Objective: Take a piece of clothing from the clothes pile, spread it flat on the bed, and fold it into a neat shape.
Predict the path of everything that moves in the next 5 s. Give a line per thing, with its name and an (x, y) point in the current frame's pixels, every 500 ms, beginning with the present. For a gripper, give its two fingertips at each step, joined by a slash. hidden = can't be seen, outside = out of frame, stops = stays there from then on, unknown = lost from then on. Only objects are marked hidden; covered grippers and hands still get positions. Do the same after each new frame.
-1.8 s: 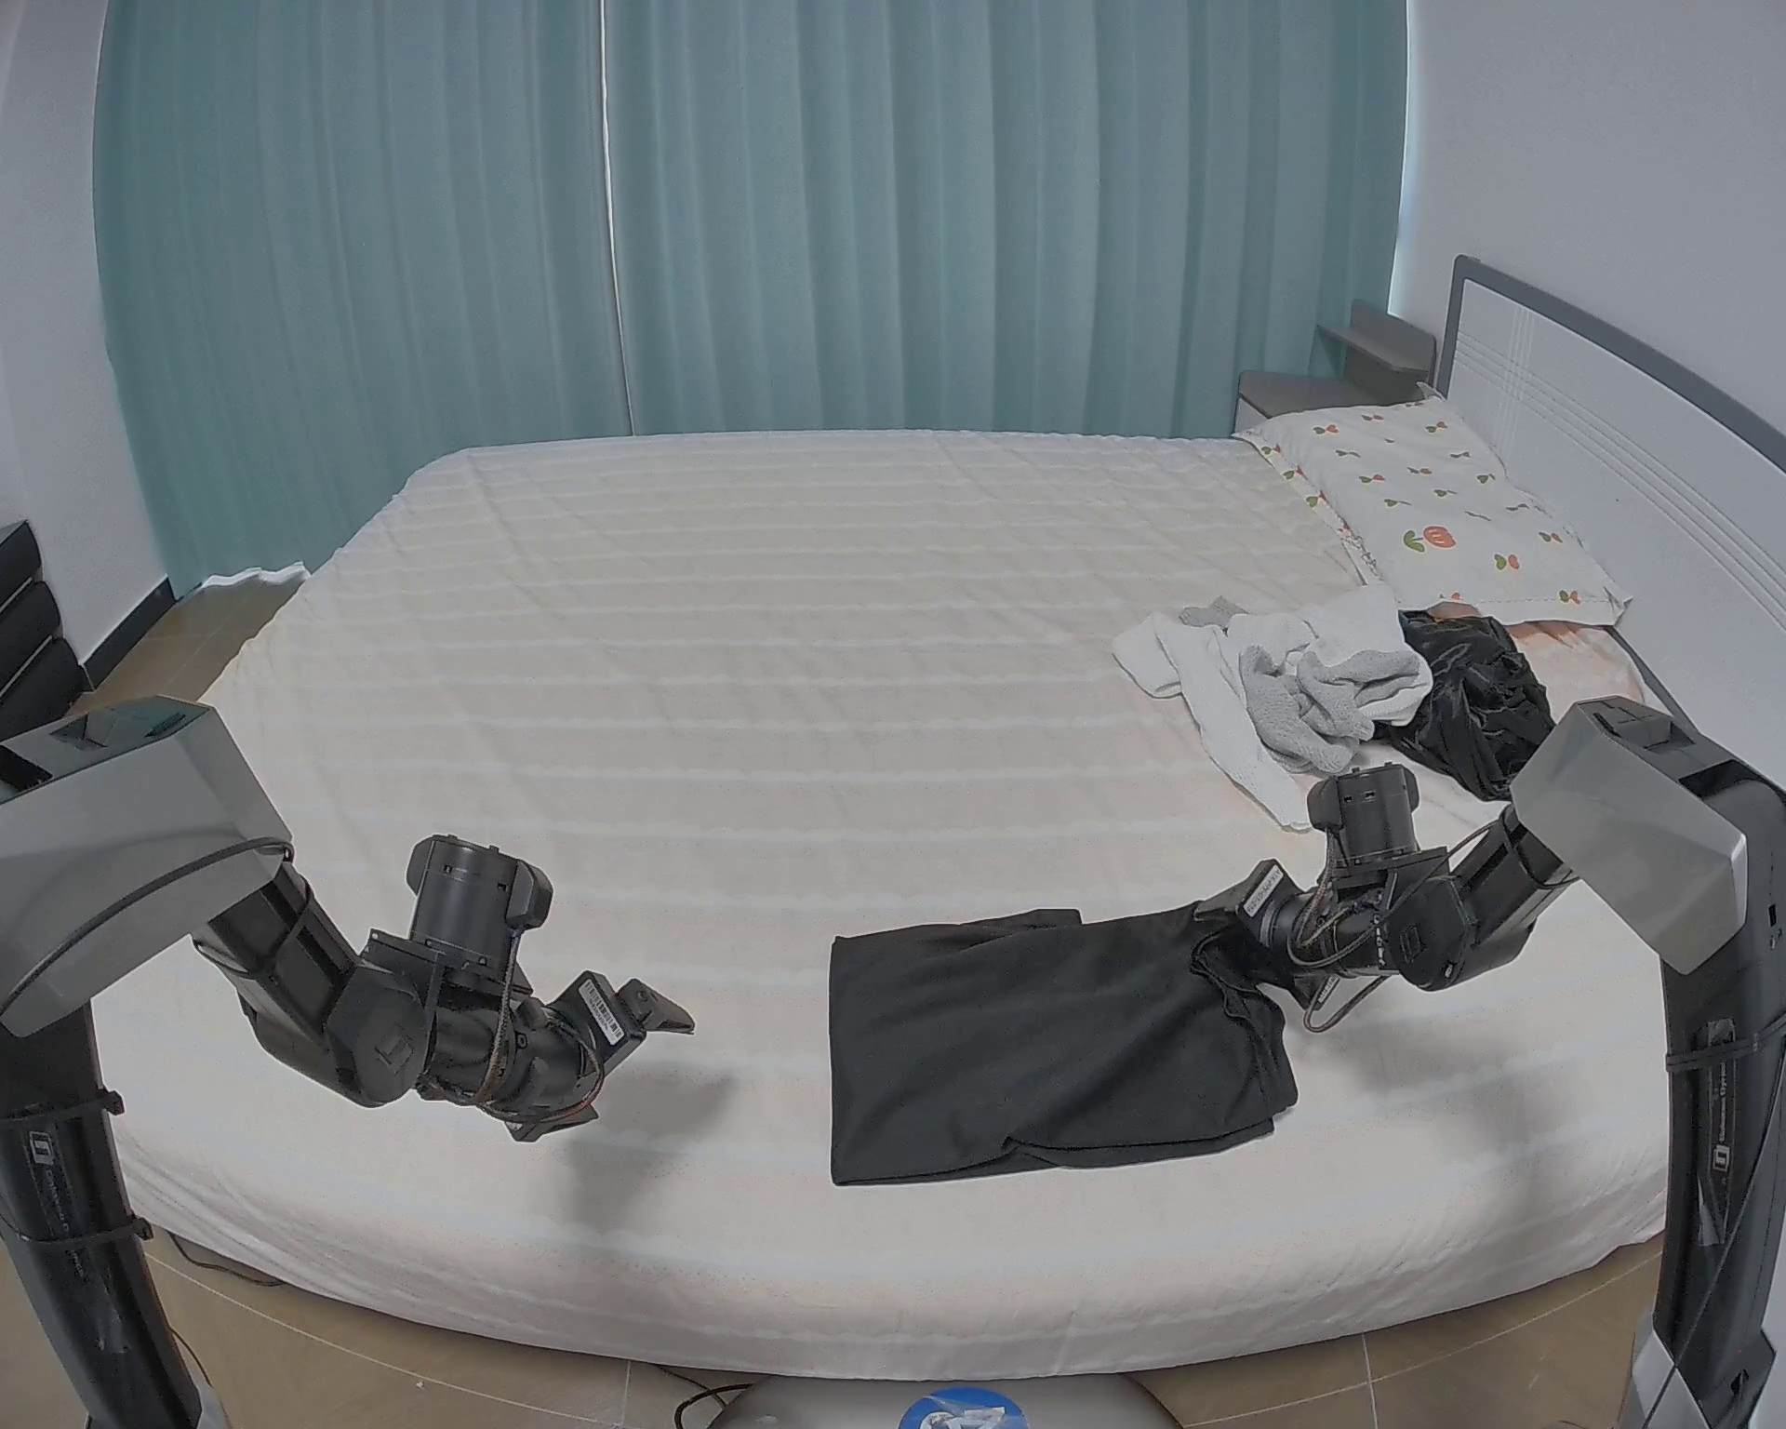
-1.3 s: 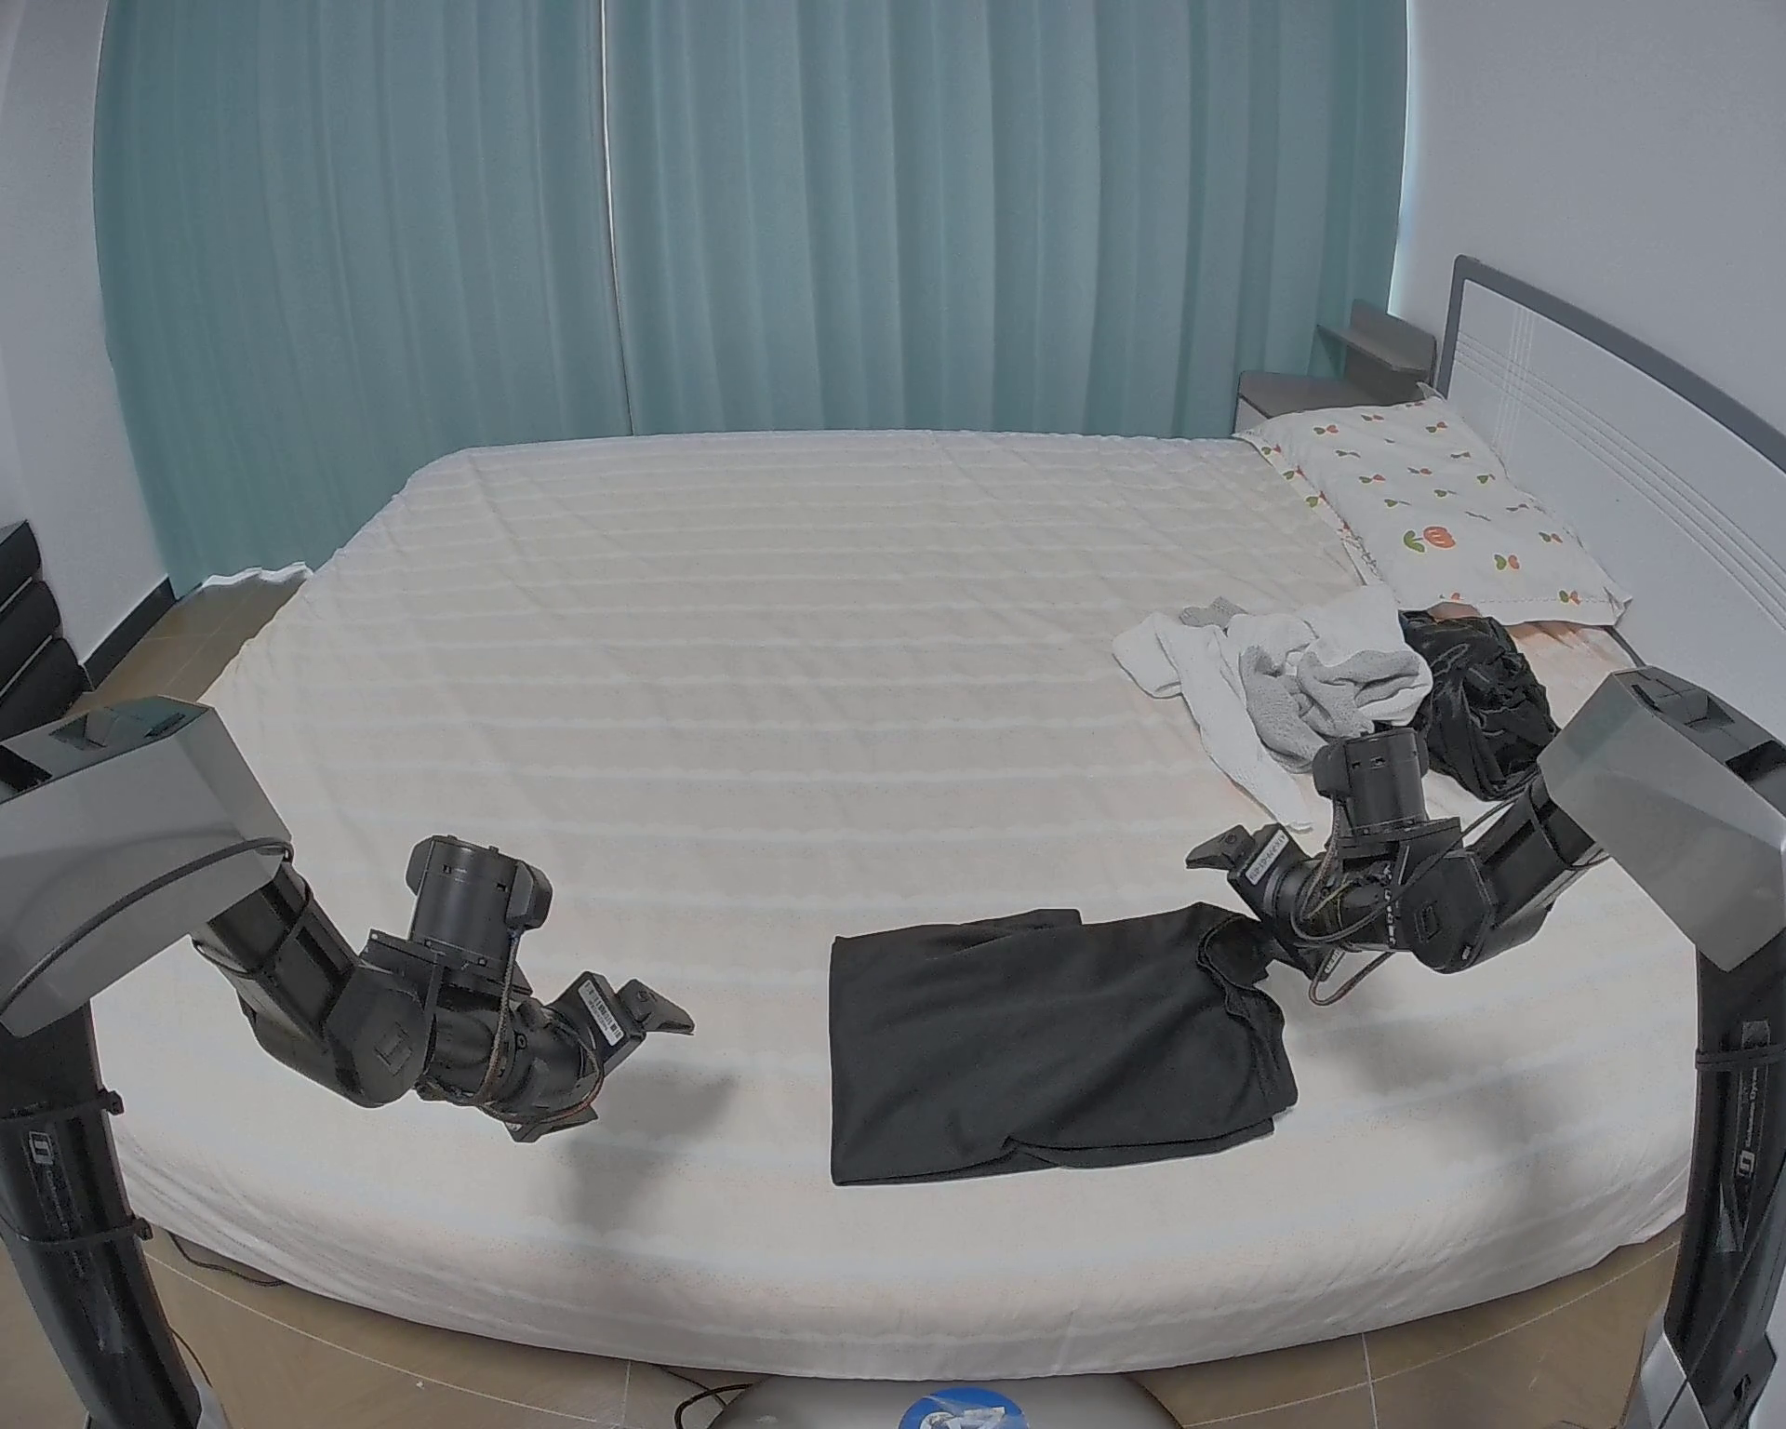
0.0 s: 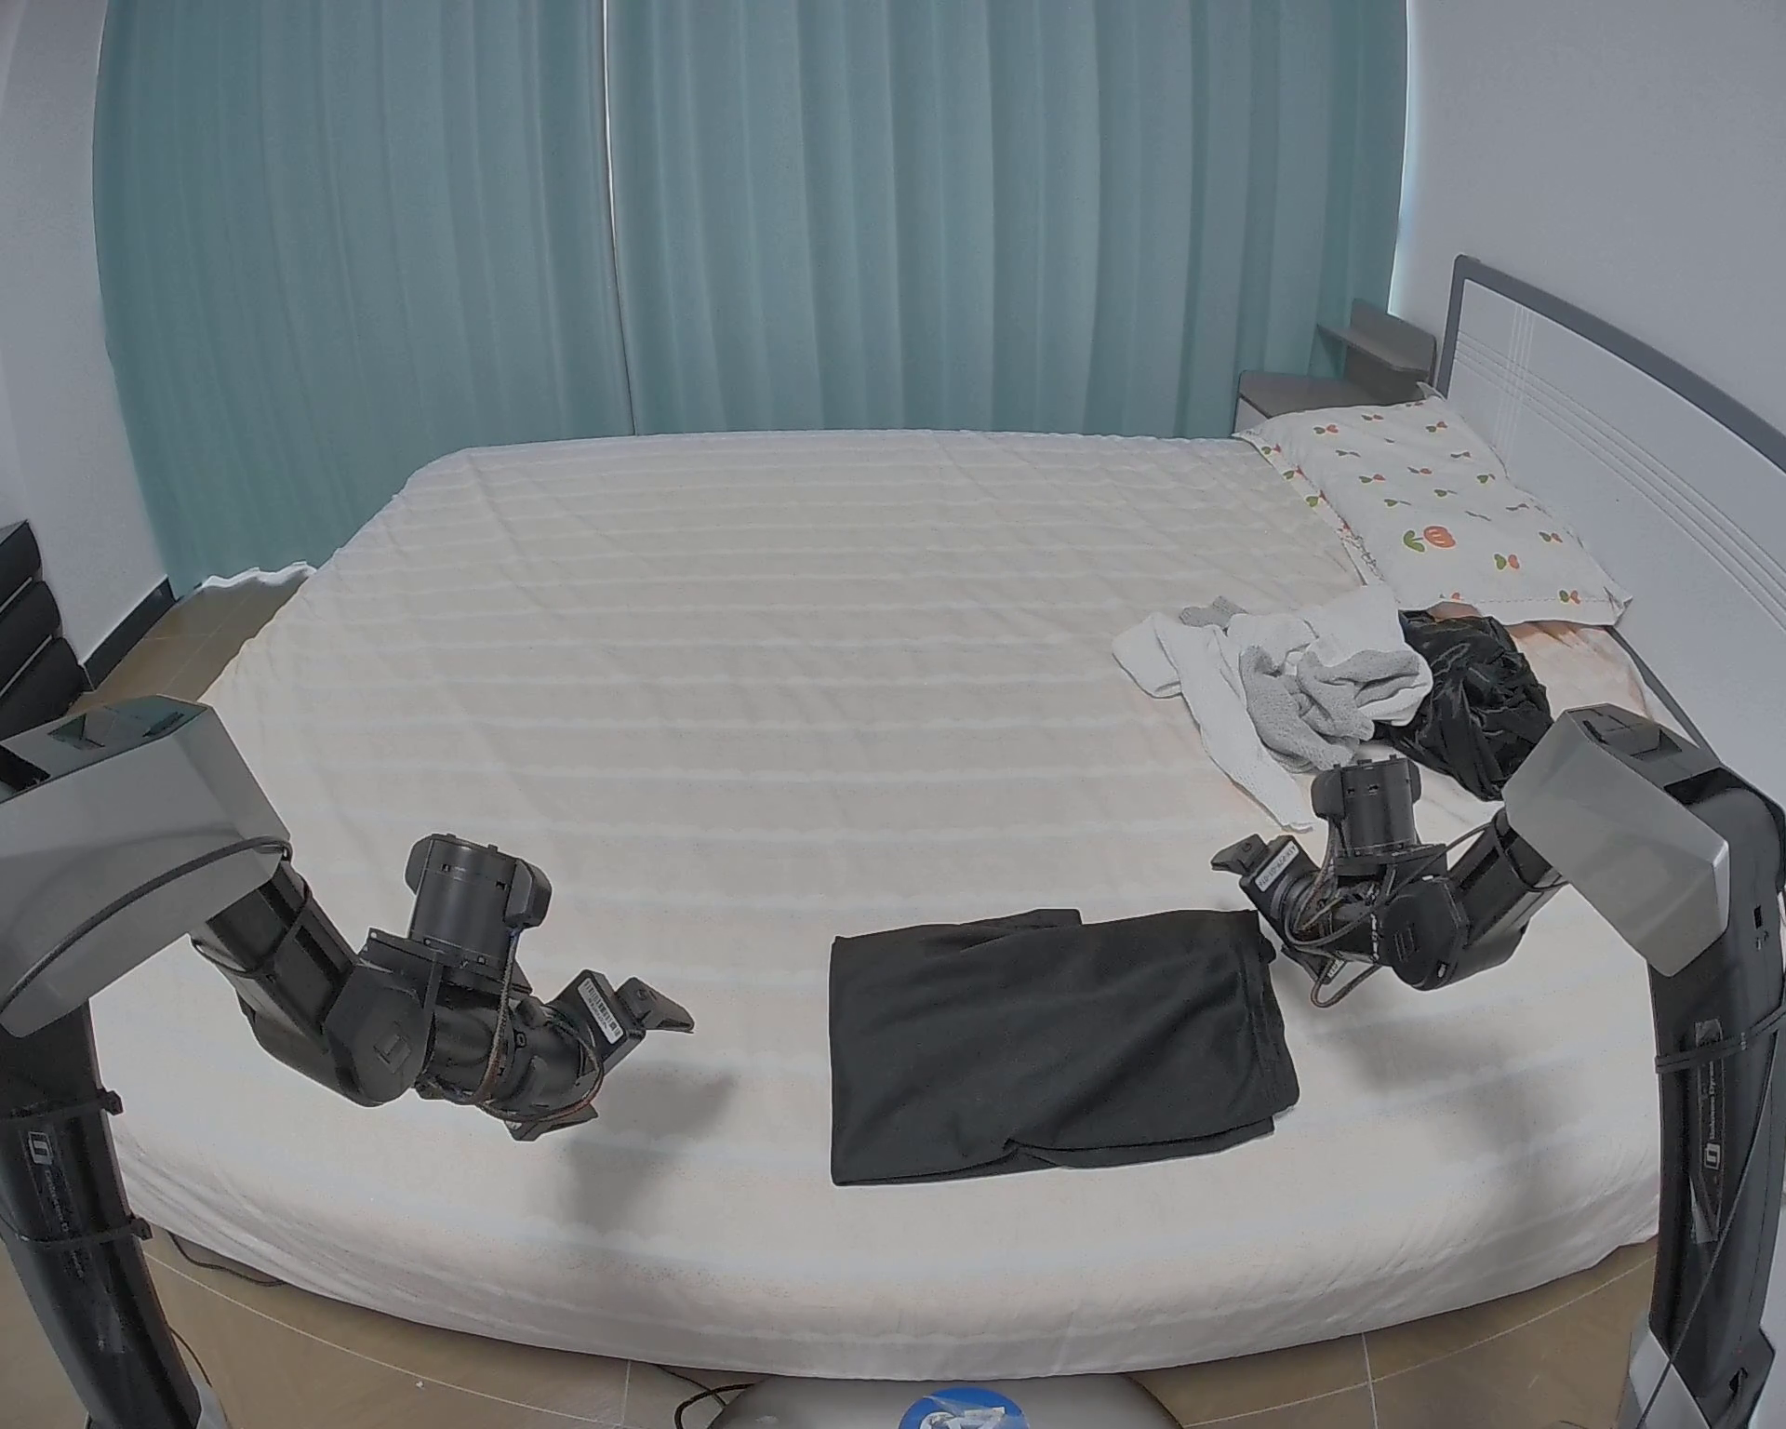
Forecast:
folded black pants: (1055, 1044) (1055, 1044) (1057, 1044) (1062, 1048) (1063, 1049) (1063, 1049) (1064, 1049) (1066, 1047) (1065, 1046) (1019, 1045) (940, 1057)
robot's right gripper: (1223, 859)/(1288, 940) (1227, 991)/(1302, 1039) (1280, 1063)/(1285, 1066) (1309, 1092)/(1312, 1094) (1281, 1011)/(1346, 1058) (1231, 892)/(1296, 951) (1232, 928)/(1236, 933) (1245, 909)/(1250, 913) (1240, 876)/(1301, 949) (1295, 877)/(1353, 953) (1293, 888)/(1353, 964)

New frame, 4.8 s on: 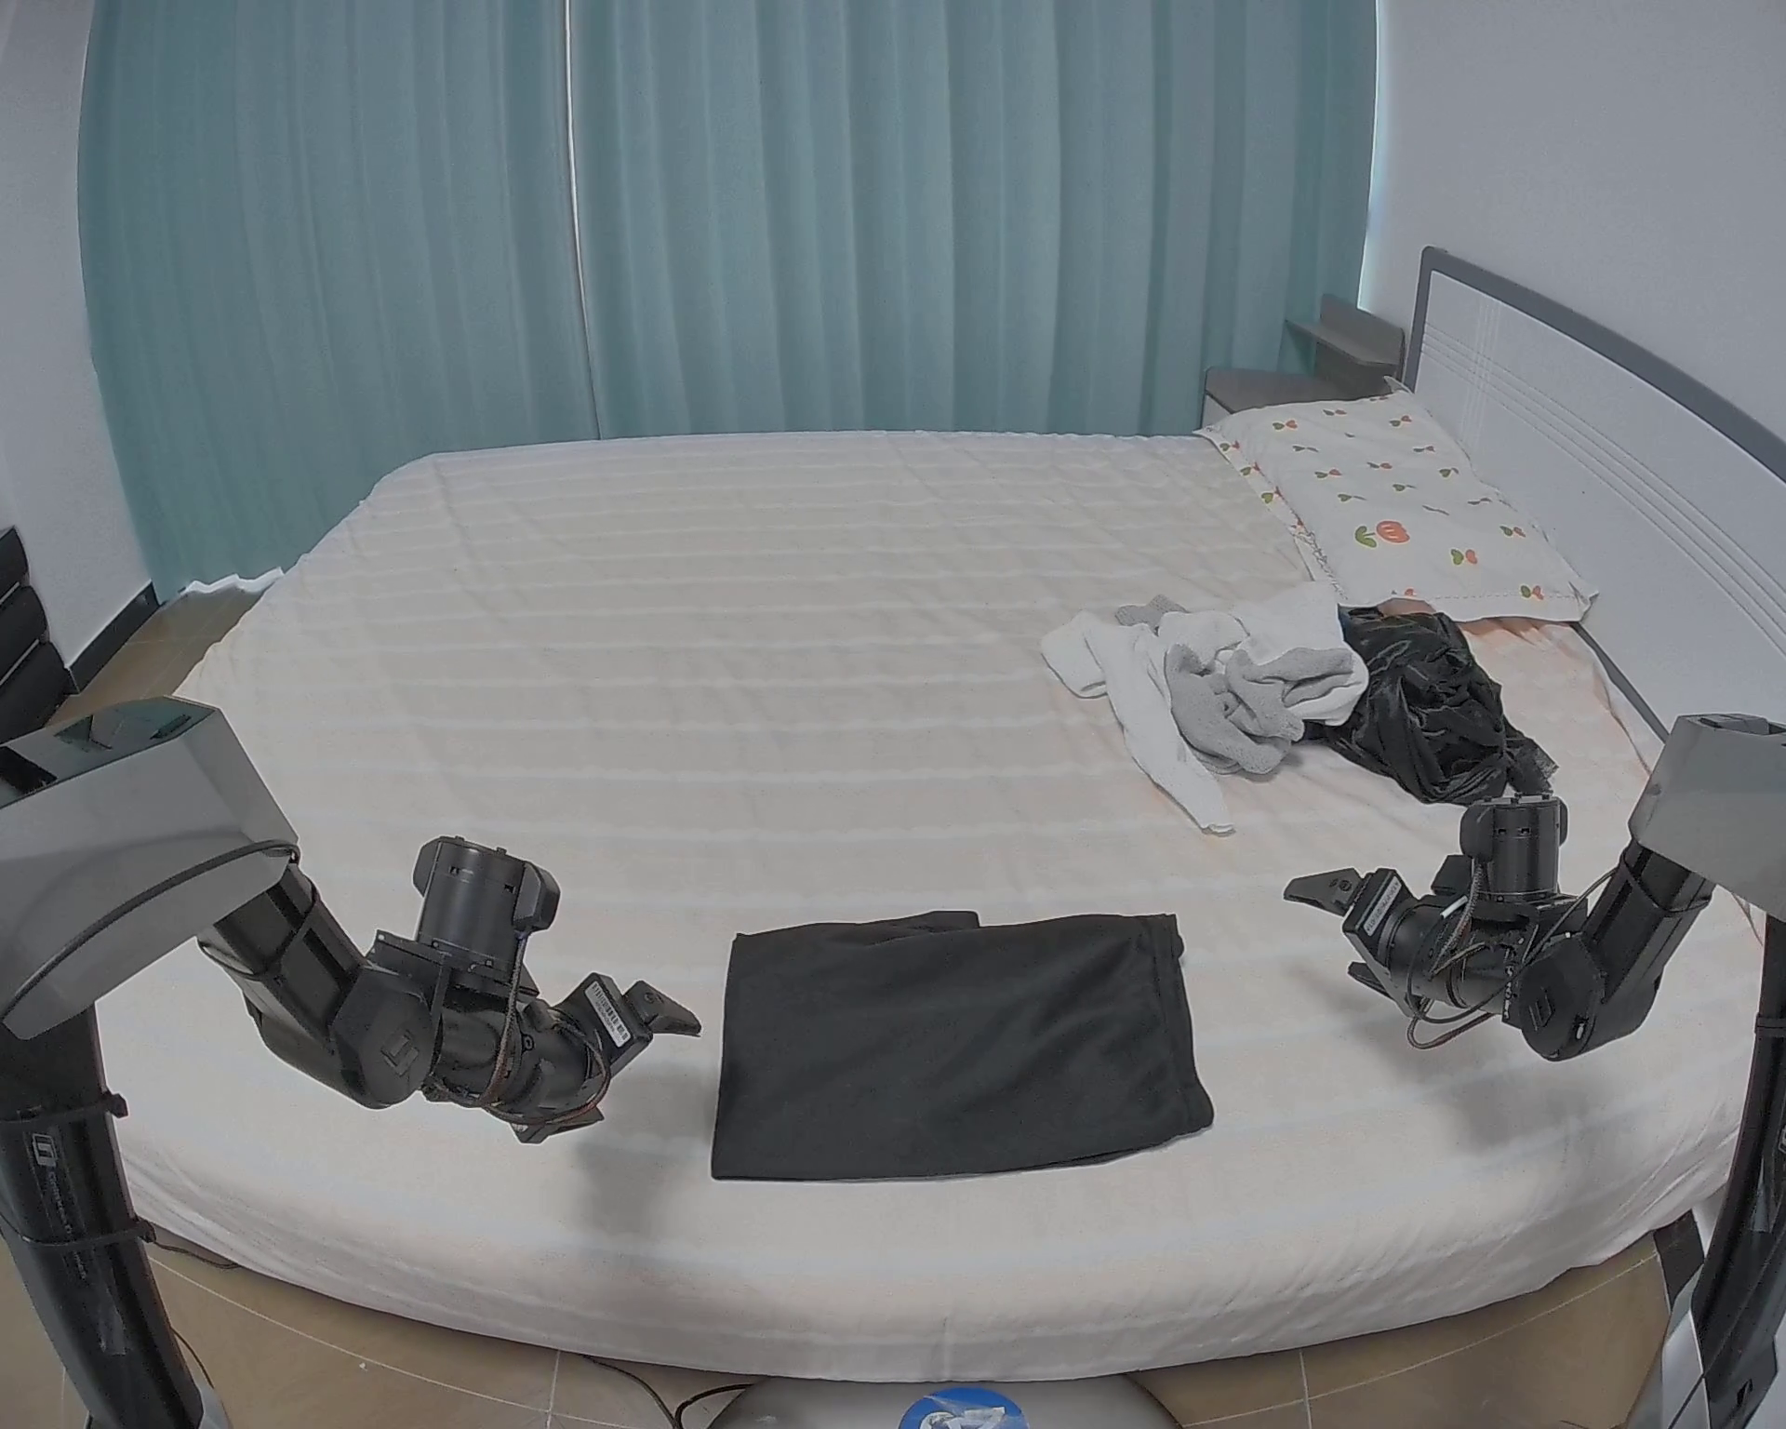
folded black pants: (957, 1047) (915, 1072) (915, 1108) (916, 1108) (917, 1106) (918, 1105) (918, 1098) (915, 1061) (904, 1047) (868, 1061) (834, 1072)
robot's left gripper: (603, 1109)/(697, 1026) (607, 1114)/(705, 1035) (622, 1076)/(734, 1031) (657, 1105)/(775, 1077) (696, 1094)/(816, 1069) (747, 1093)/(755, 1091) (749, 1089)/(757, 1087) (752, 1083)/(761, 1081) (721, 1056)/(730, 1054) (674, 1040)/(683, 1037) (634, 1036)/(642, 1033)
robot's right gripper: (1295, 884)/(1356, 961) (1288, 901)/(1352, 974) (1278, 921)/(1347, 987) (1266, 932)/(1338, 994) (1246, 923)/(1319, 984) (1244, 935)/(1319, 996) (1247, 948)/(1323, 1008) (1249, 948)/(1327, 1007) (1240, 954)/(1319, 1012) (1233, 953)/(1313, 1012) (1204, 956)/(1290, 1012)

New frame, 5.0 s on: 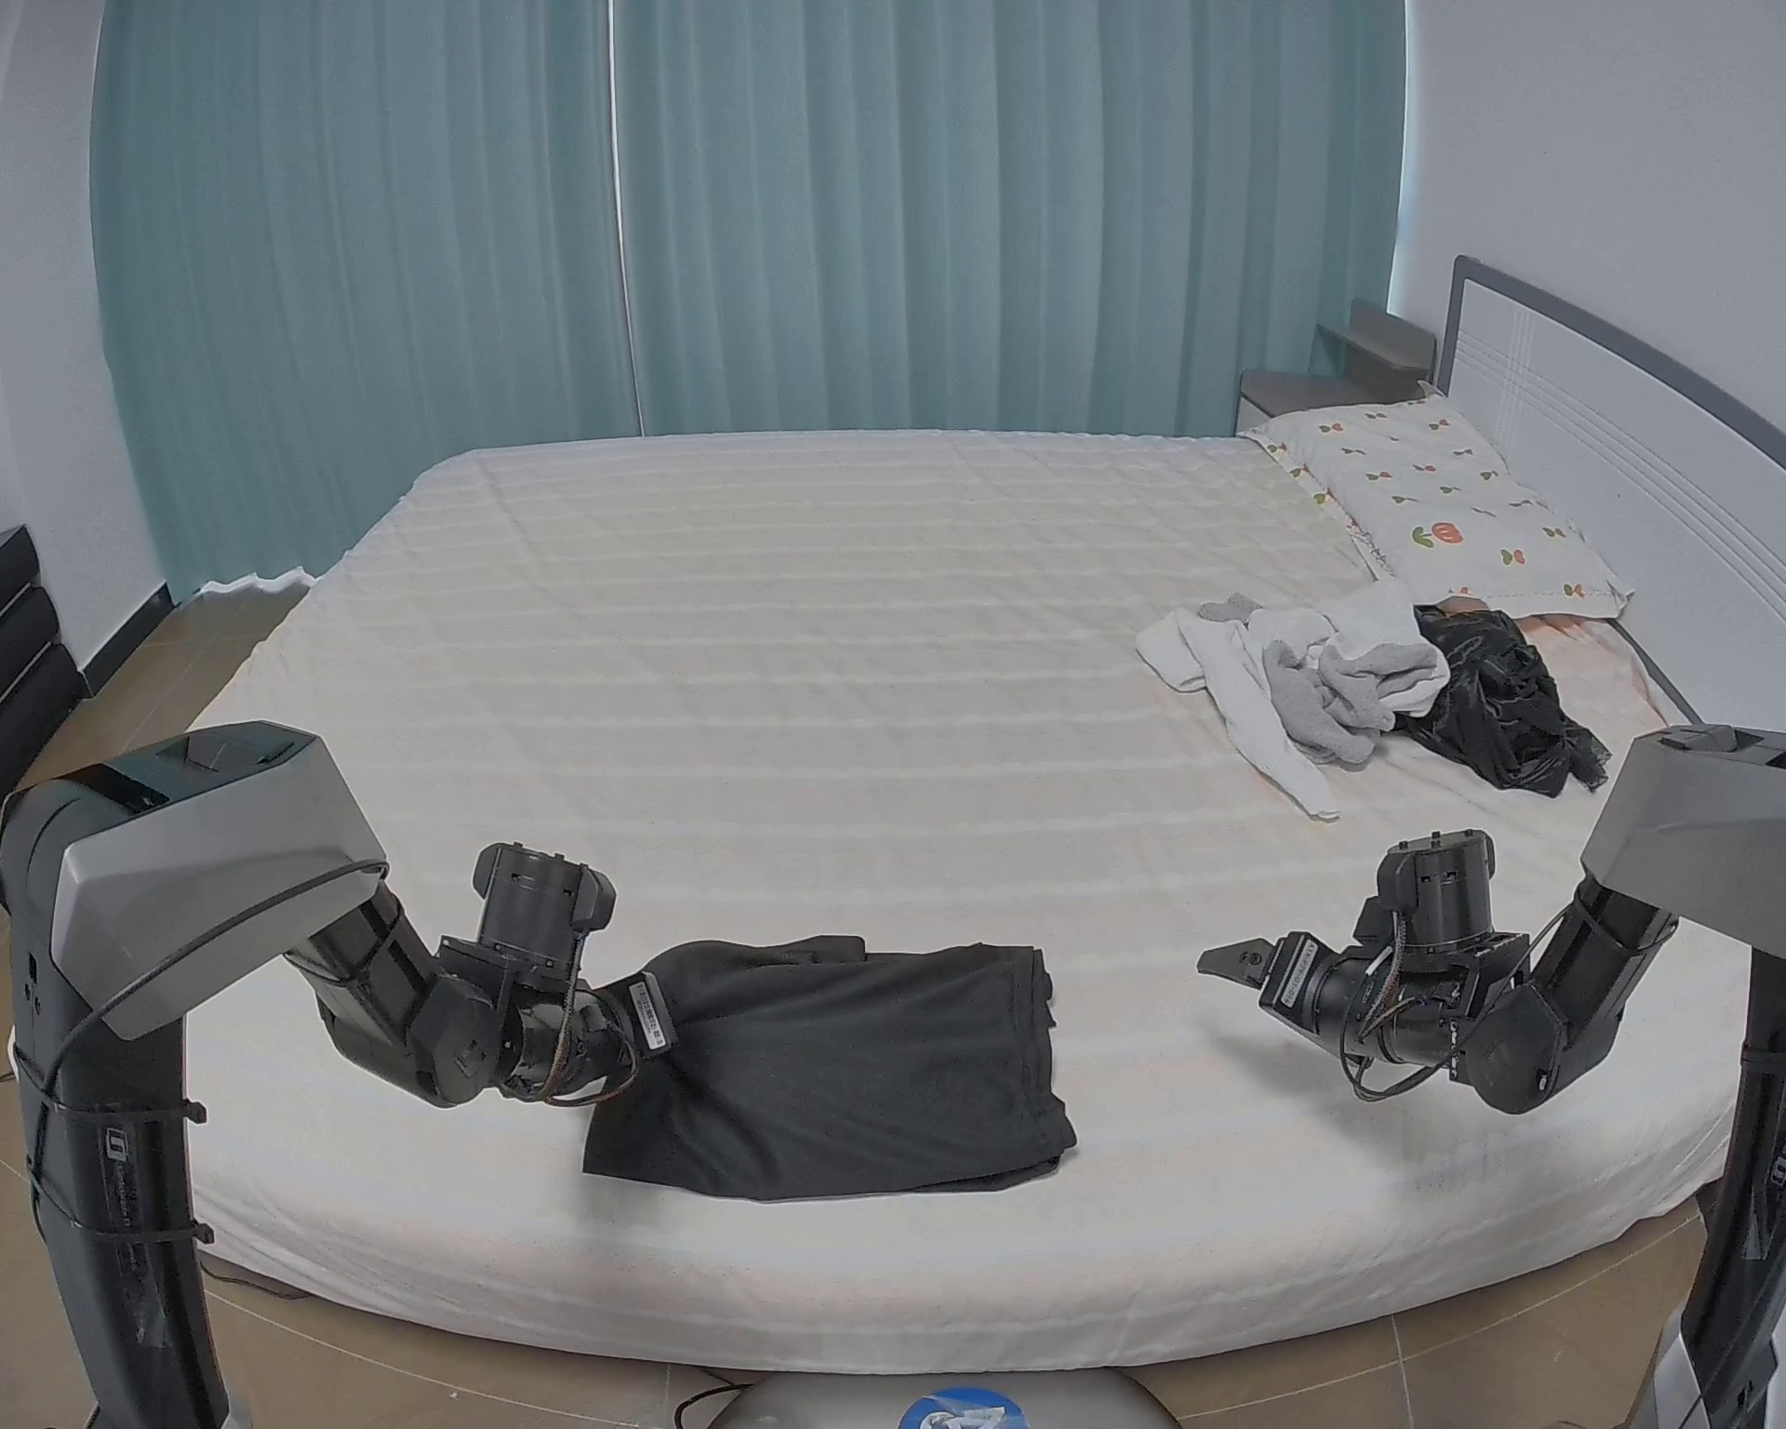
robot's left gripper: (634, 1036)/(642, 1033) (620, 1041)/(627, 1038) (607, 1071)/(639, 1059) (539, 1014)/(644, 963) (587, 1012)/(689, 965) (633, 986)/(642, 982) (629, 974)/(636, 970) (623, 968)/(630, 964) (591, 1003)/(659, 965) (566, 1065)/(661, 1023) (547, 1131)/(649, 1128)
robot's right gripper: (1204, 956)/(1290, 1012) (1165, 962)/(1255, 1014) (1132, 994)/(1225, 1042) (1058, 1052)/(1159, 1096) (1036, 1083)/(1140, 1122) (1019, 1078)/(1121, 1121) (984, 1097)/(1090, 1133) (1031, 1141)/(1037, 1142) (991, 1129)/(1083, 1151) (1013, 1049)/(1119, 1090) (1030, 922)/(1124, 976)

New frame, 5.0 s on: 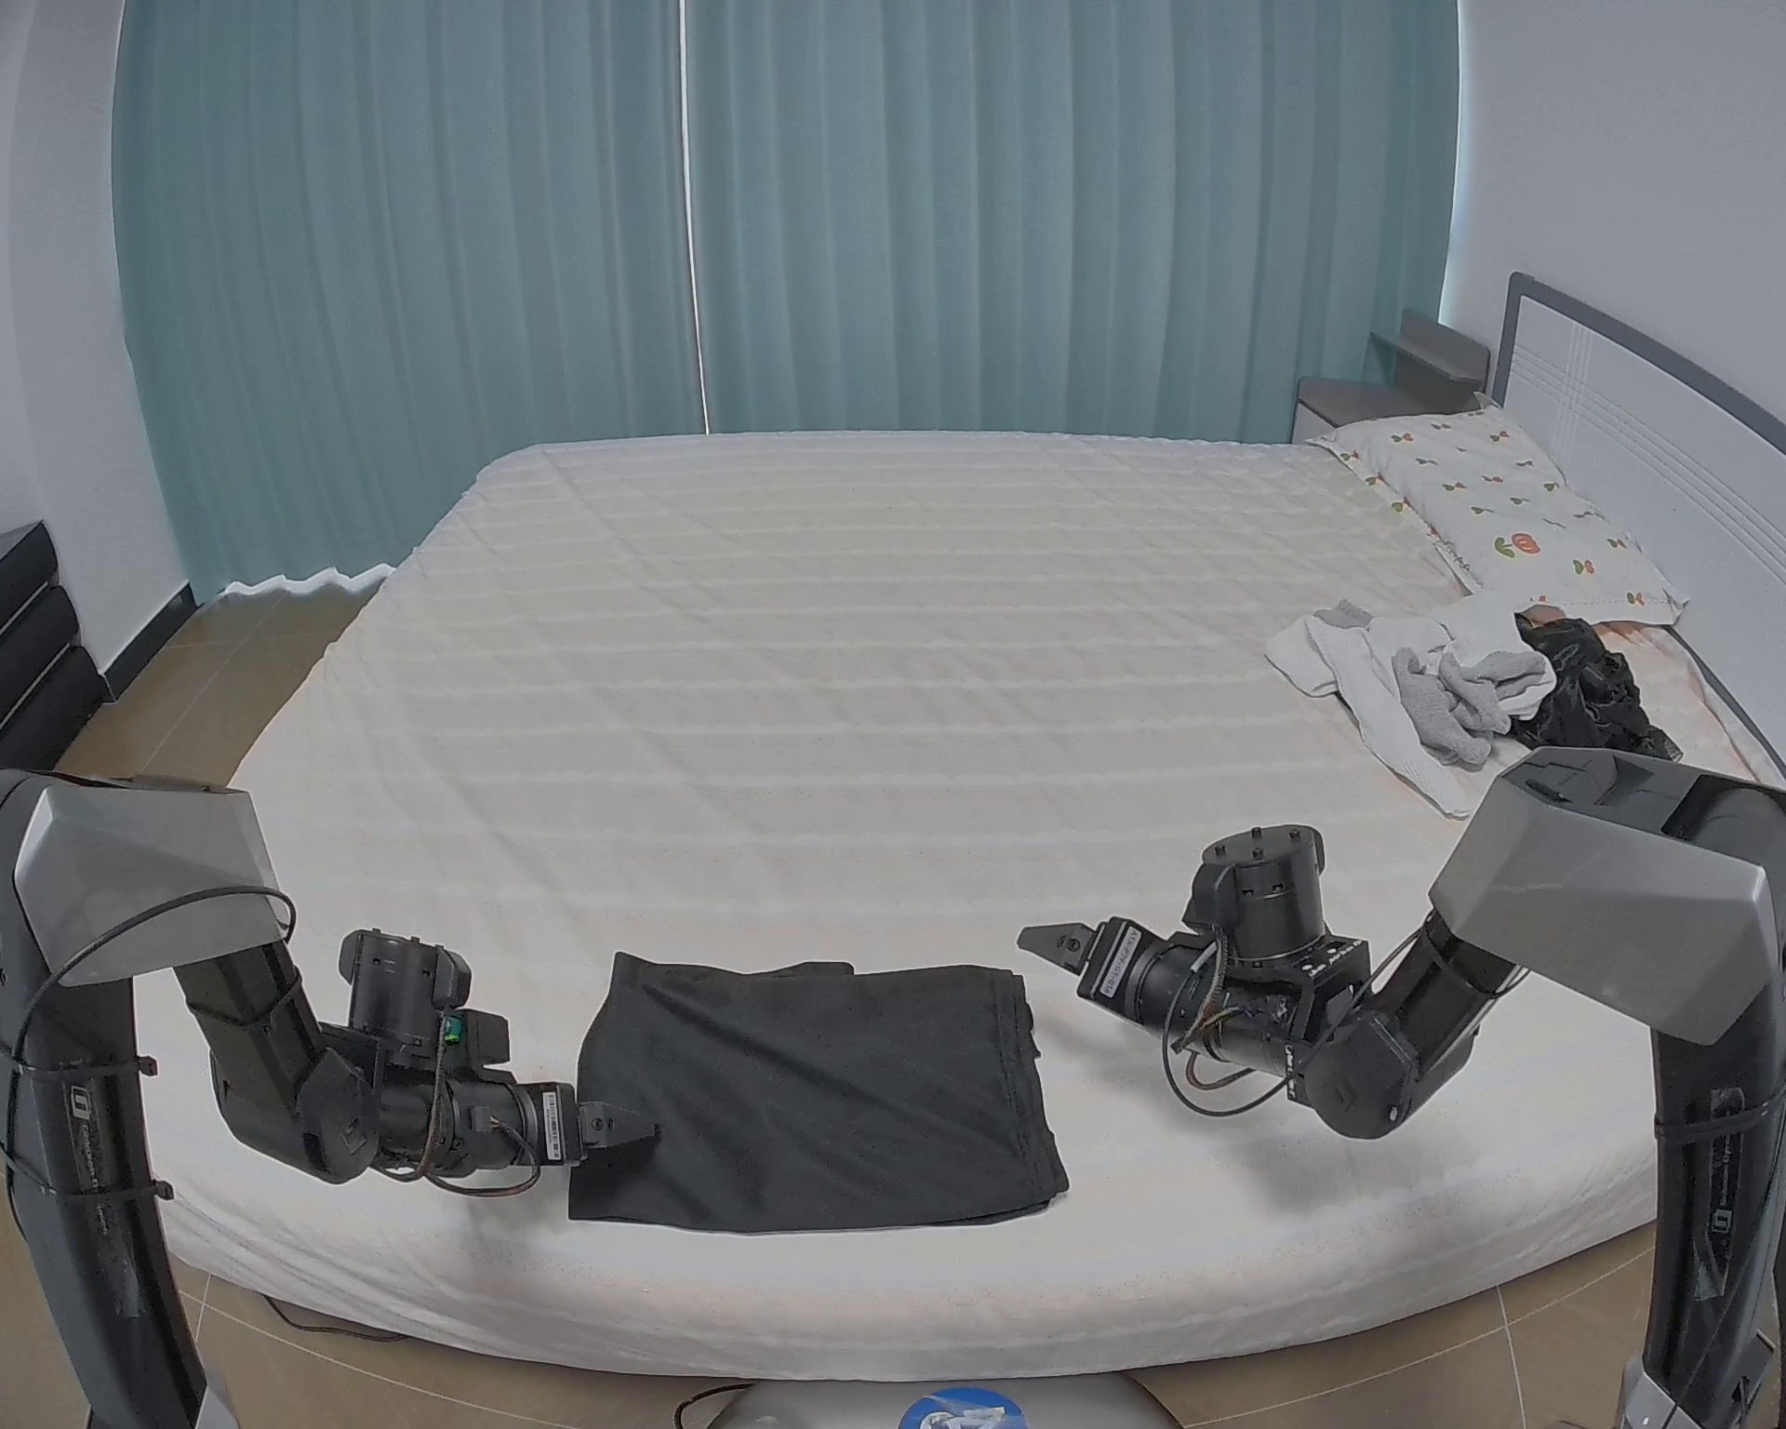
robot's left gripper: (547, 1131)/(649, 1128) (604, 1161)/(616, 1161) (606, 1161)/(612, 1161) (597, 1161)/(604, 1161) (586, 1158)/(613, 1160) (509, 1092)/(613, 1087) (410, 925)/(510, 888) (263, 928)/(353, 892) (145, 991)/(213, 1003) (53, 1077)/(121, 1180) (51, 1169)/(161, 1303)
robot's right gripper: (1030, 922)/(1124, 976) (988, 926)/(1080, 979) (1001, 970)/(1007, 973) (1015, 943)/(1020, 946) (1000, 934)/(1038, 957) (1055, 863)/(1143, 928) (1262, 737)/(1349, 820) (1537, 780)/(1627, 816) (1710, 923)/outside (1758, 1114)/outside (1781, 1120)/outside

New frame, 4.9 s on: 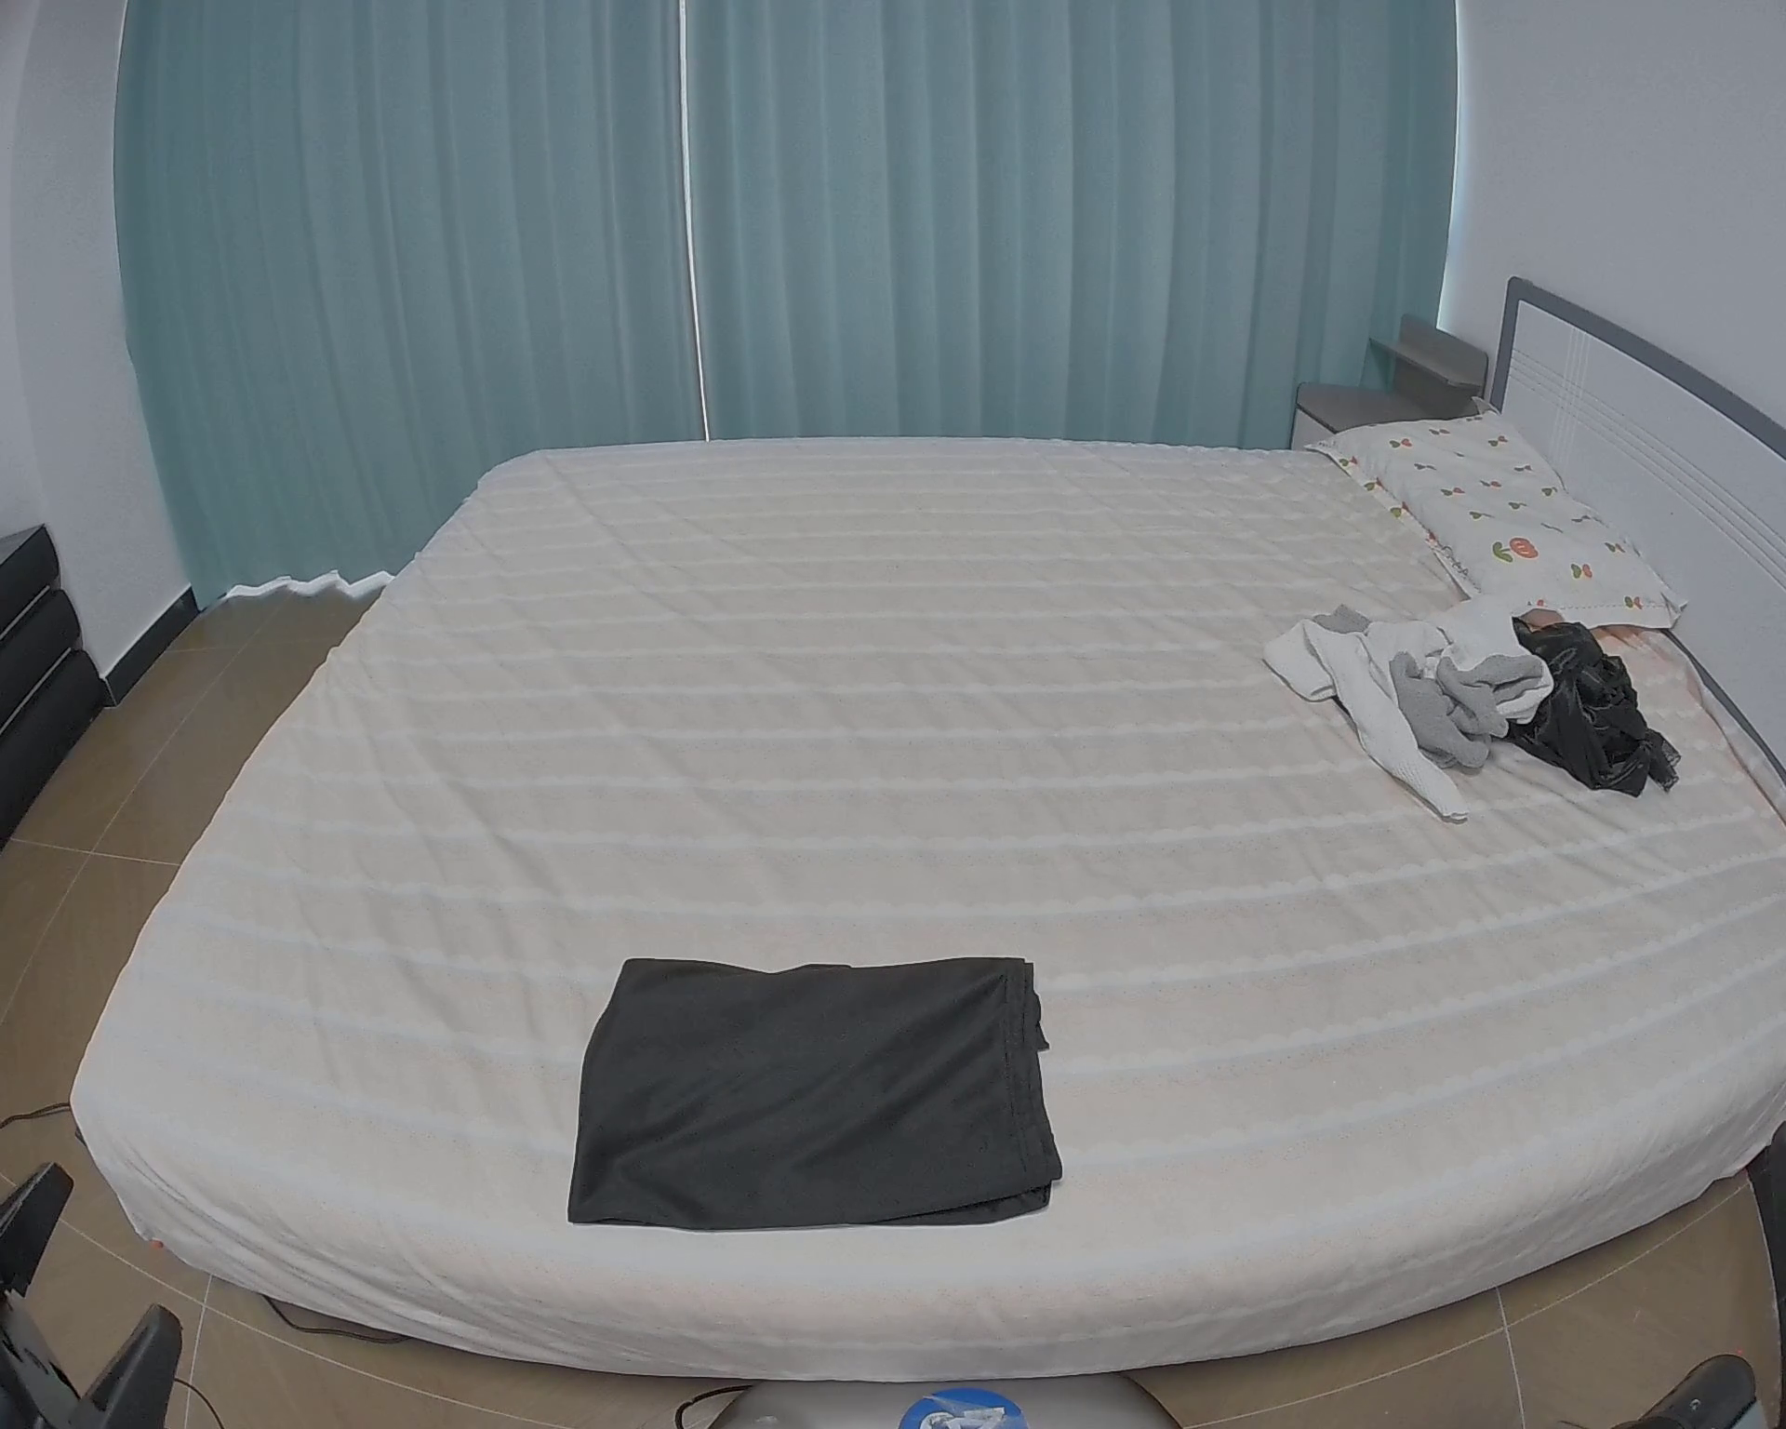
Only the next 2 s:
robot's left gripper: (59, 1170)/(164, 1309) outside/(50, 1225) (82, 1189)/(210, 1285) (14, 1184)/(129, 1209) (85, 1188)/(217, 1263)
robot's right gripper: (1784, 1123)/outside outside (1683, 1200)/(1781, 1129) (1668, 1214)/(1766, 1142) (1669, 1213)/(1766, 1142)

